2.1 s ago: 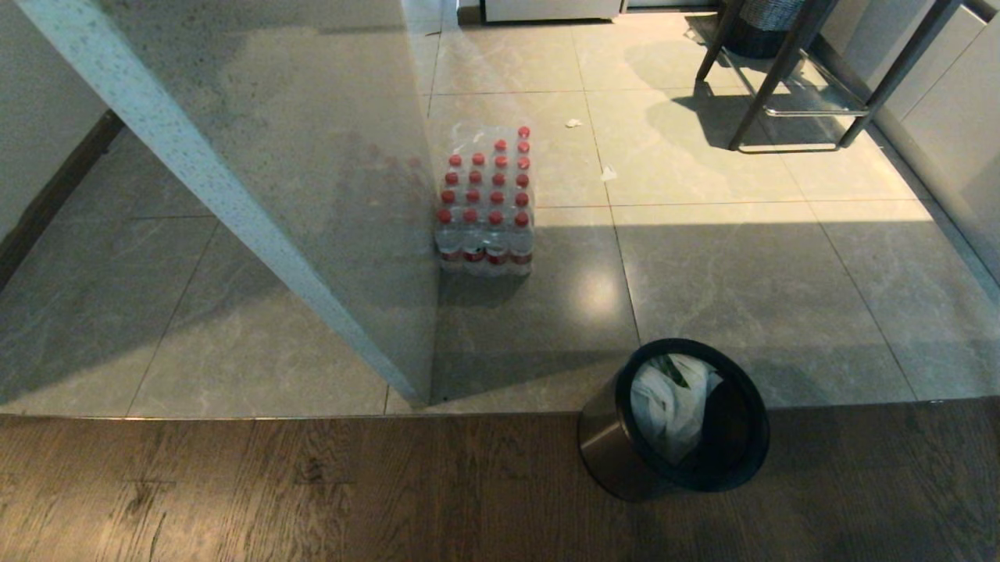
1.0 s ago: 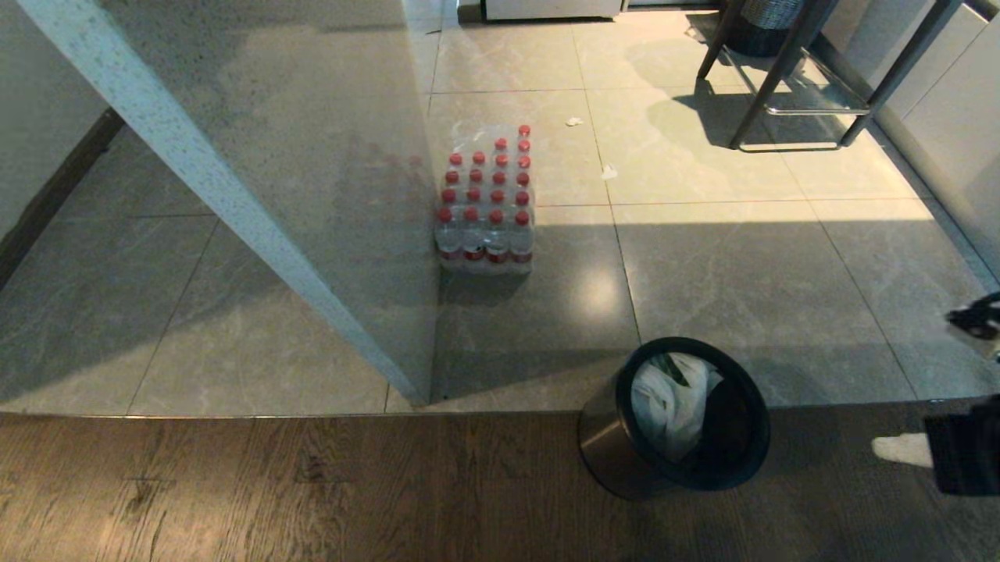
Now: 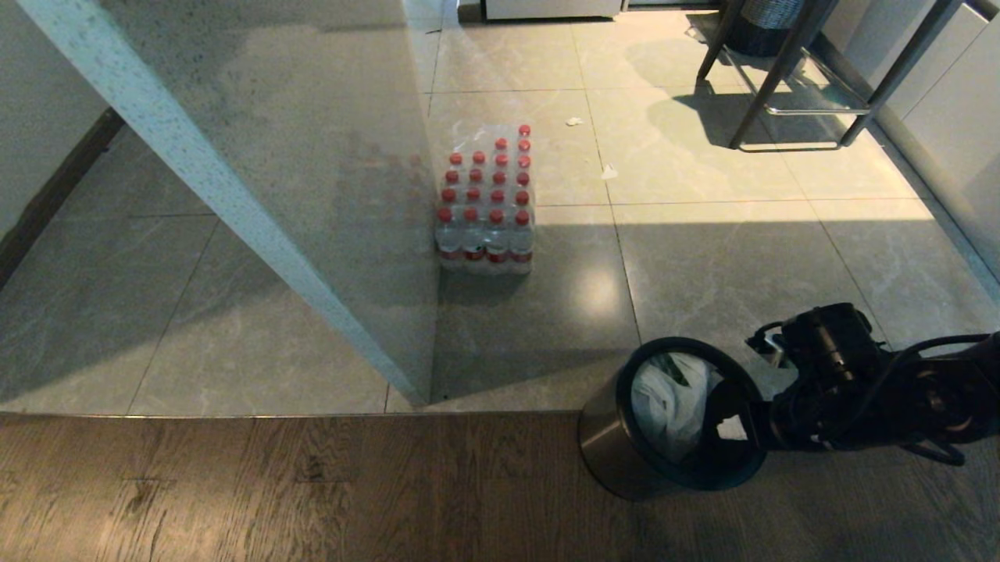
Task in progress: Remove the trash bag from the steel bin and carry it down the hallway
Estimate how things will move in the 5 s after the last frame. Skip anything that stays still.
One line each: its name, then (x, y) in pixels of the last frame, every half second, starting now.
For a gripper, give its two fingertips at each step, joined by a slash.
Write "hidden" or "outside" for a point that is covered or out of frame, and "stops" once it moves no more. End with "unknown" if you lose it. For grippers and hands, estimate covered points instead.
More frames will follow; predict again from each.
steel bin outer shell with black rim: (673, 418) (673, 418) (673, 418) (678, 414) (690, 403) (727, 388) (767, 387) (784, 394) (798, 402) (816, 411) (834, 420)
white plastic bag with green print: (673, 407) (673, 407) (673, 407) (673, 406) (673, 403) (671, 403) (661, 403) (651, 403) (642, 402) (635, 400) (627, 398)
steel inner bin with black base: (656, 425) (656, 425) (656, 425) (656, 425) (656, 425) (656, 425) (656, 425) (655, 425) (651, 425) (643, 425) (635, 426)
robot's right gripper: (720, 418)/(771, 416) (731, 412)/(795, 413) (701, 391)/(759, 394) (724, 397)/(738, 398) (750, 381)/(766, 382) (808, 360)/(826, 363) (864, 358)/(885, 362) (893, 358)/(913, 363) (903, 361)/(920, 366) (914, 368)/(931, 372) (979, 364)/(997, 368)

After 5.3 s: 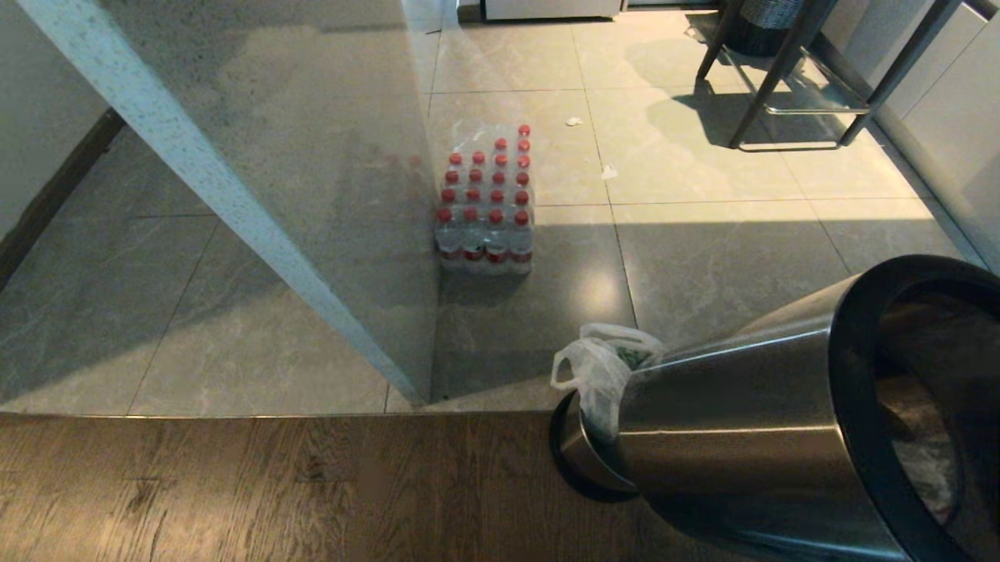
steel bin outer shell with black rim: (844, 425) (862, 408) (880, 391) (890, 373) (866, 351) (834, 337) (847, 329) (835, 368) (823, 403) (811, 417) (811, 417)
robot's right gripper: outside outside outside outside (990, 345)/outside (920, 355)/(934, 365) (948, 350)/(962, 361) (926, 373)/(940, 384) (907, 411)/(921, 420) (876, 417)/(918, 444) (898, 377)/(944, 405)

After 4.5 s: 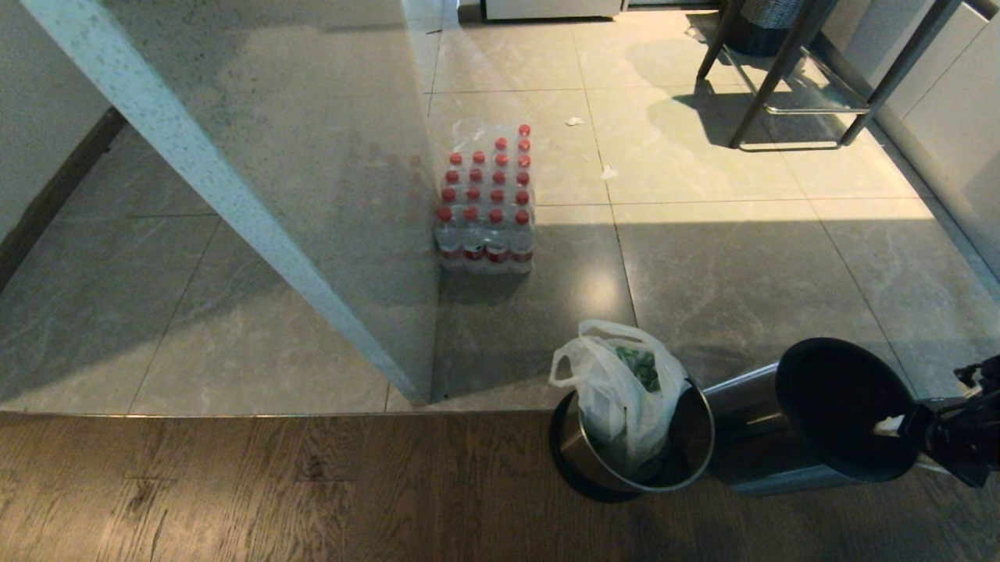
robot's right gripper: (876, 418)/(917, 444) (898, 378)/(947, 408) (829, 398)/(830, 399) (735, 403)/(736, 403) (651, 387)/(687, 395) (629, 362)/(681, 368) (627, 349)/(685, 350) (599, 356)/(659, 353) (583, 382)/(642, 376) (585, 397)/(643, 388) (580, 400)/(637, 392)

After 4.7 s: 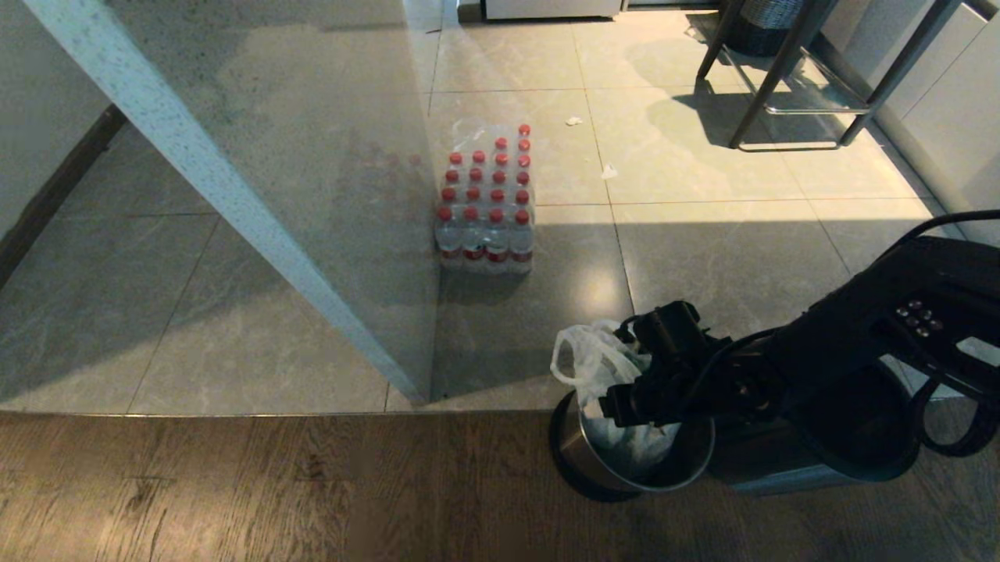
white plastic bag with green print: (622, 398) (622, 398) (621, 398) (619, 397) (652, 386) (723, 381) (876, 422) (938, 463) (946, 489) (924, 503) (883, 504)
robot's right gripper: (583, 401)/(641, 393) (578, 400)/(635, 392) (581, 400)/(625, 393) (605, 399)/(607, 399) (622, 386)/(623, 386) (719, 335)/(721, 335) (972, 356)/(975, 357) outside outside outside outside

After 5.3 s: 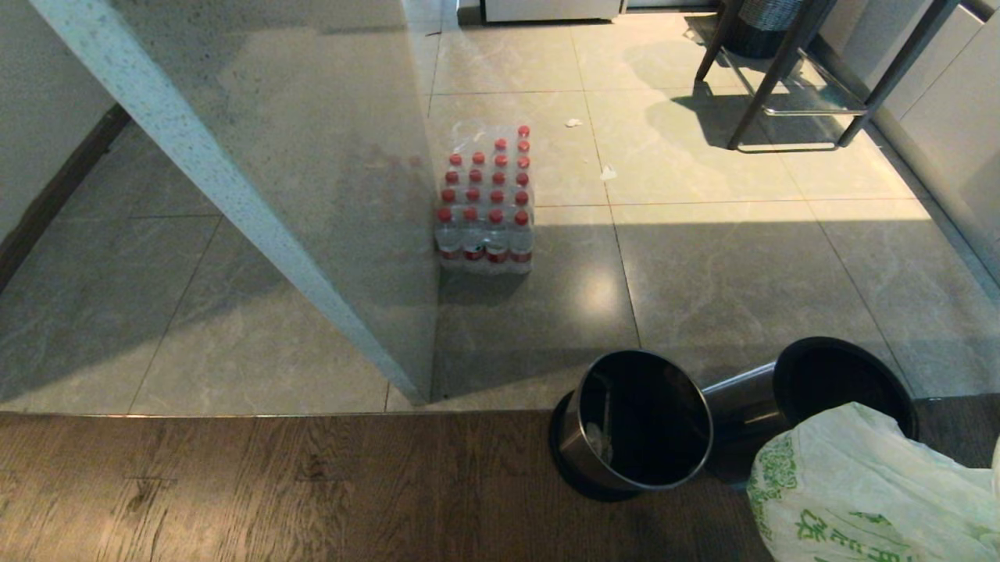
steel bin outer shell with black rim: (811, 417) (811, 417) (800, 424) (781, 441) (766, 459) (760, 474) (771, 477) (797, 479) (853, 476) (900, 472) (944, 467)
steel inner bin with black base: (631, 426) (631, 426) (627, 434) (622, 450) (616, 470) (616, 485) (627, 488) (652, 490) (702, 490) (748, 488) (796, 487)

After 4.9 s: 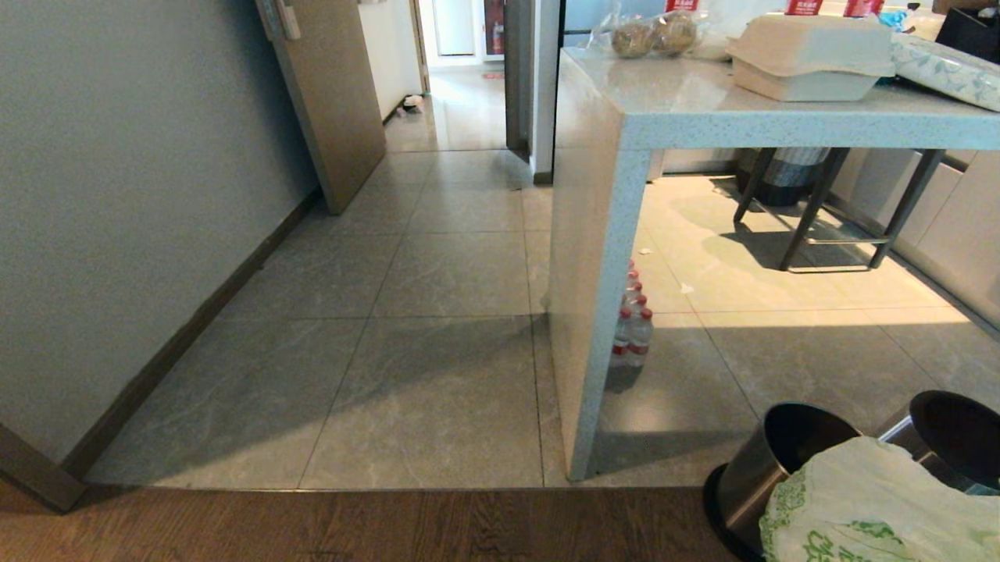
steel bin outer shell with black rim: (941, 470) (968, 450) hidden hidden hidden hidden hidden hidden hidden hidden hidden
steel inner bin with black base: (789, 487) (841, 486) (885, 484) (926, 481) (962, 489) (992, 507) hidden hidden hidden hidden hidden

